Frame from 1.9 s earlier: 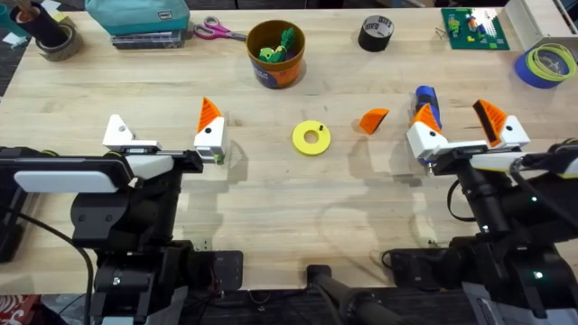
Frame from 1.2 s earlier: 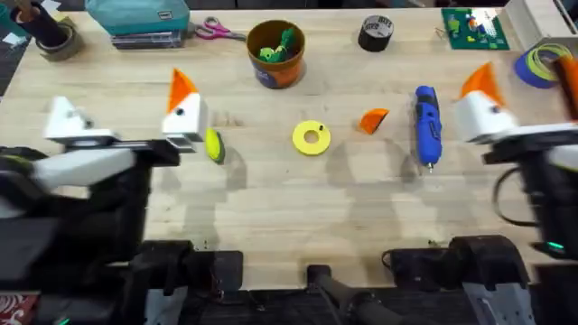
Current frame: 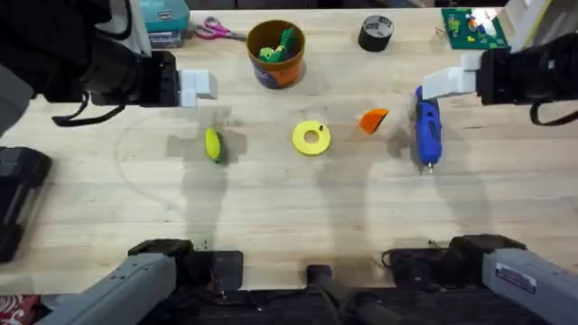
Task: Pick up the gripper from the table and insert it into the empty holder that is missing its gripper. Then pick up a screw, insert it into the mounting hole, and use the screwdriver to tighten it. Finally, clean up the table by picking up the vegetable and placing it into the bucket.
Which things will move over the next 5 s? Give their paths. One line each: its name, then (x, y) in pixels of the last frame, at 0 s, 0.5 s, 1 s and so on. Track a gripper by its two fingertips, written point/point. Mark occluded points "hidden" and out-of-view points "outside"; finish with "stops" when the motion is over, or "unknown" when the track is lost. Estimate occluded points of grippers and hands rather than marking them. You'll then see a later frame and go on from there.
robot's left gripper: (148, 94)/(201, 92) (155, 132)/(204, 115) (188, 156)/(227, 139) (205, 155)/(228, 146) (218, 148)/(218, 148) (204, 104)/(204, 104) (183, 72)/(183, 72) (169, 76)/(197, 68) (157, 78)/(209, 63) (155, 70)/(210, 69) (151, 58)/(208, 62)

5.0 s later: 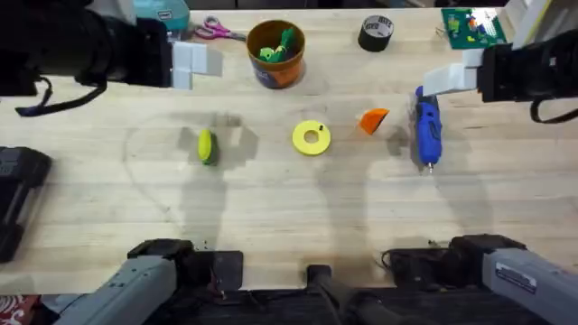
robot's left gripper: (151, 58)/(208, 62) (139, 33)/(200, 46) (123, 12)/(194, 30) (168, 55)/(229, 79) (218, 98)/(263, 128) (260, 131)/(291, 173) (270, 140)/(295, 187) stops
robot's right gripper: (426, 90)/(477, 89) (427, 90)/(477, 88) (427, 90)/(477, 88) (427, 90)/(477, 88) (427, 90)/(477, 88) (427, 90)/(477, 88) (427, 90)/(477, 88) (427, 90)/(477, 88) (427, 90)/(477, 88) (427, 87)/(477, 86) (407, 77)/(459, 70)

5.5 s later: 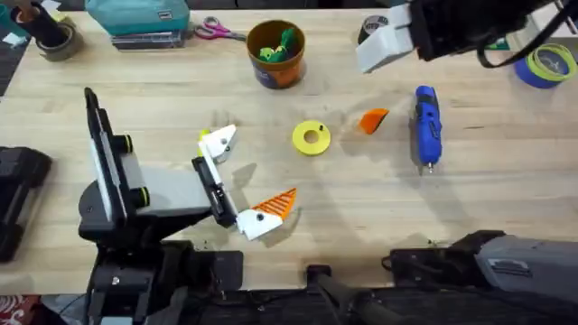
orange gripper finger piece: (373, 120) (373, 120) (373, 120) (373, 120) (373, 120) (373, 120) (373, 120) (373, 120) (378, 108) (389, 78) (401, 47)
robot's right gripper: (366, 68)/(417, 55) (342, 77)/(390, 60) (340, 95)/(385, 71) (346, 102)/(388, 76) (366, 116)/(407, 96) (368, 117)/(406, 100) (359, 129)/(391, 114) (366, 126)/(384, 118) (375, 121)/(375, 121) (378, 112)/(378, 112) (406, 66)/(406, 66)

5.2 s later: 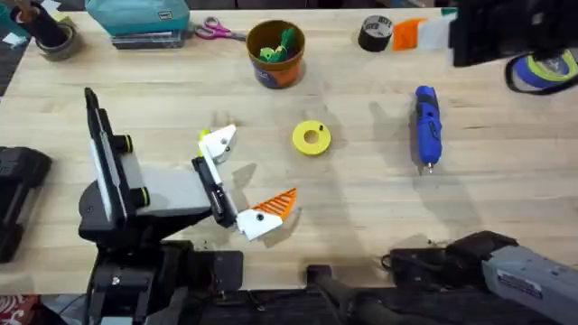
orange gripper finger piece: (406, 35) hidden (349, 2) (332, 24) (316, 47) (306, 81) (299, 111) (289, 124) (282, 134) (275, 144) (270, 148)
robot's right gripper: (418, 40)/(418, 40) outside (362, 4)/(362, 4) (349, 19)/(349, 19) (327, 44)/(327, 44) (322, 86)/(322, 86) (311, 117)/(311, 117) (306, 125)/(306, 125) (297, 136)/(297, 136) (292, 144)/(292, 144) (289, 147)/(289, 147)

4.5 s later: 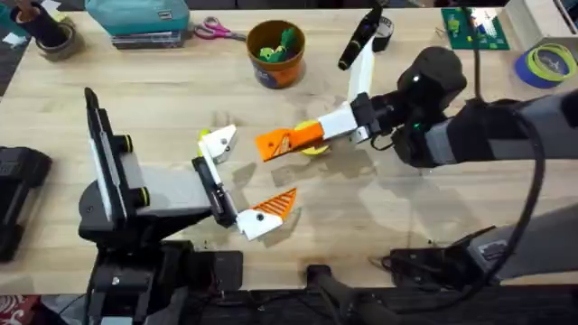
orange gripper finger piece: (275, 144) (270, 148) (263, 148) (257, 144) (254, 148) (251, 151) (250, 150) (250, 150) (250, 149) stops
robot's right gripper: (292, 144)/(292, 144) (289, 147)/(289, 147) (278, 145)/(278, 145) (274, 142)/(274, 142) (271, 146)/(271, 146) (267, 146)/(267, 146) stops

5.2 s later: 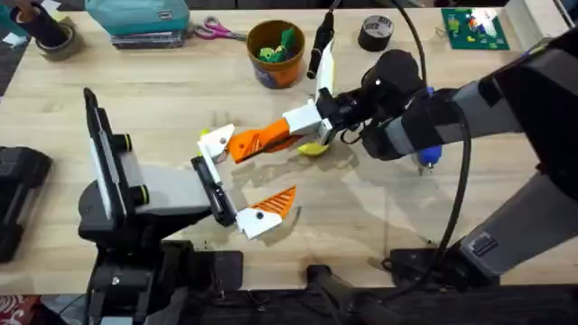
orange gripper finger piece: (247, 144) (244, 143) (241, 142) (236, 141) stops
robot's right gripper: (262, 142)/(262, 142) (260, 142)/(260, 142) (254, 139)/(254, 139) (247, 137)/(247, 137) (245, 137)/(245, 137) (242, 138)/(242, 138) (242, 138)/(242, 138) (242, 138)/(242, 138) (242, 139)/(242, 139) (242, 139)/(242, 139) (238, 129)/(244, 146)

